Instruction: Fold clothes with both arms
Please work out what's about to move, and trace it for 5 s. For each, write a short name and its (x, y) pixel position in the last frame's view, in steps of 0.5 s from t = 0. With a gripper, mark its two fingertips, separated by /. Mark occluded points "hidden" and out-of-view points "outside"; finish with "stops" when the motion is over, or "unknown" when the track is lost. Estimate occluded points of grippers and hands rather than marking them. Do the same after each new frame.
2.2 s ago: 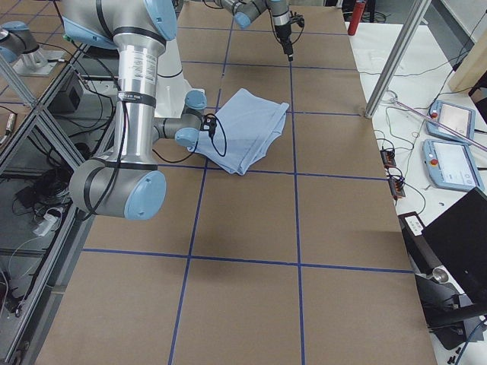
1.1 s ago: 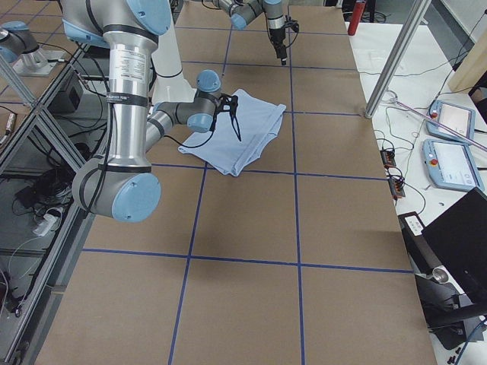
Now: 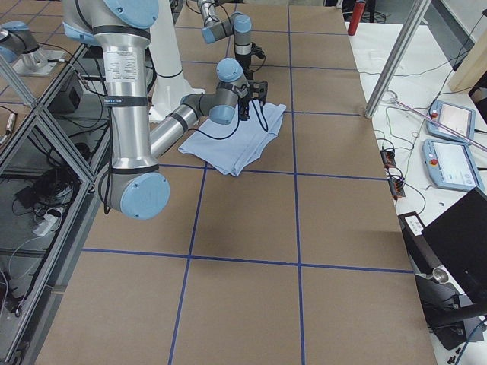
robot's left gripper: (241, 81)/(248, 88) (238, 86)/(245, 93) (236, 89)/(242, 95) (236, 90)/(241, 96) (237, 93)/(238, 94) (240, 92)/(240, 92) (243, 90)/(244, 91) (237, 85)/(244, 93) (234, 87)/(241, 96) (235, 91)/(239, 96) (237, 93)/(237, 94)

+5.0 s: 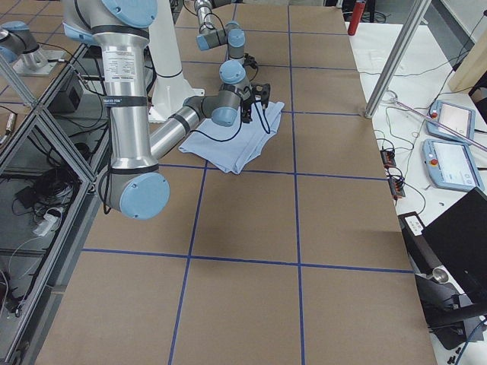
light blue folded shirt: (234, 129) (246, 123) (258, 118) (269, 115) (279, 114) (282, 114) stops
robot's left gripper: (237, 93)/(237, 94) (249, 89)/(249, 89) (271, 85)/(272, 85) (296, 84)/(296, 84) (314, 91)/(314, 92) (322, 94)/(322, 94) (326, 86)/(328, 92) (327, 72)/(331, 80) (309, 57)/(311, 65) (286, 52)/(286, 59) (279, 54)/(279, 61)
robot's right gripper: (254, 101)/(250, 120) (254, 101)/(251, 120) (255, 102)/(251, 121) (255, 104)/(252, 123) (257, 107)/(253, 126) (257, 108)/(254, 126) (258, 110)/(254, 129) (261, 115)/(258, 133) (262, 119)/(262, 136) (251, 113)/(254, 125) (241, 117)/(245, 128)

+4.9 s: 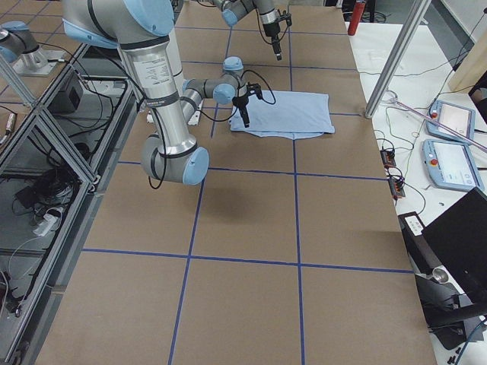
robot's left gripper: (279, 53)/(280, 60) (276, 56)/(276, 63) (273, 59)/(274, 66) (272, 60)/(272, 67) (272, 61)/(272, 68) stops
robot's right gripper: (243, 116)/(247, 127) (239, 122)/(244, 132) (239, 125)/(244, 135) (240, 126)/(246, 136) (243, 128)/(249, 138) (249, 137)/(255, 147) (256, 131)/(262, 141) (255, 121)/(261, 131) (251, 124)/(257, 134) (251, 127)/(257, 137) (252, 132)/(258, 142)

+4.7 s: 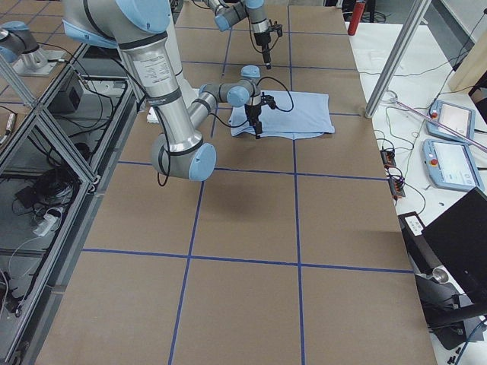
robot's left gripper: (269, 63)/(269, 70) (269, 63)/(269, 70) (269, 63)/(269, 70) (268, 63)/(268, 69) (256, 68)/(259, 74) (237, 81)/(243, 88) (234, 86)/(240, 93) (234, 88)/(238, 95) (235, 90)/(237, 94) stops
robot's right gripper: (252, 129)/(258, 139) (255, 133)/(261, 143) (260, 138)/(266, 148) (267, 126)/(272, 137) (261, 111)/(266, 124) (255, 104)/(257, 118) stops

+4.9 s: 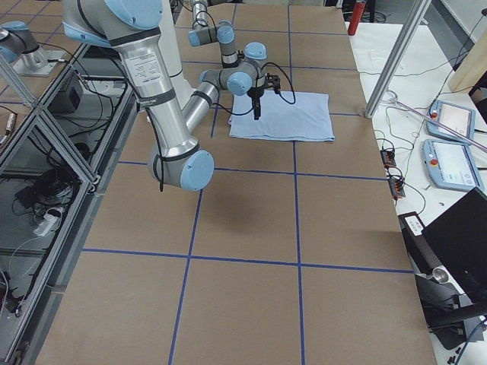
robot's right gripper: (254, 105)/(256, 119) (250, 104)/(250, 118) (240, 106)/(232, 118) (236, 115)/(225, 125) (238, 119)/(227, 129) (238, 122)/(227, 132) (238, 122)/(227, 132) (236, 125)/(228, 132) (235, 125)/(231, 129) (237, 123)/(237, 123) (234, 119)/(234, 119)

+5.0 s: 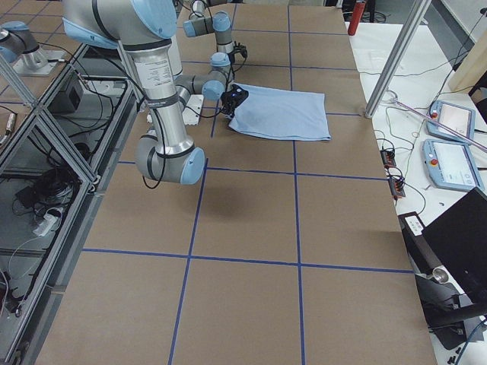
light blue folded shirt: (279, 113) (272, 112) (265, 111) (268, 111) (277, 112) (288, 113) (293, 113) stops
robot's left gripper: (232, 87)/(232, 87) (217, 78)/(217, 78) (219, 77)/(219, 77) (249, 75)/(249, 75) (276, 82)/(276, 82) (304, 83)/(304, 84) (310, 75)/(315, 79) (307, 75)/(314, 81) (309, 84)/(314, 90) (312, 89)/(315, 93) (313, 91)/(315, 96)
robot's right gripper: (233, 118)/(233, 118) (214, 111)/(214, 112) (224, 112)/(223, 112) (254, 113)/(254, 113) (280, 118)/(280, 118) (301, 126)/(300, 127) (314, 120)/(308, 129) (318, 114)/(312, 127) (326, 112)/(321, 127) (330, 113)/(325, 128) (331, 114)/(325, 129)

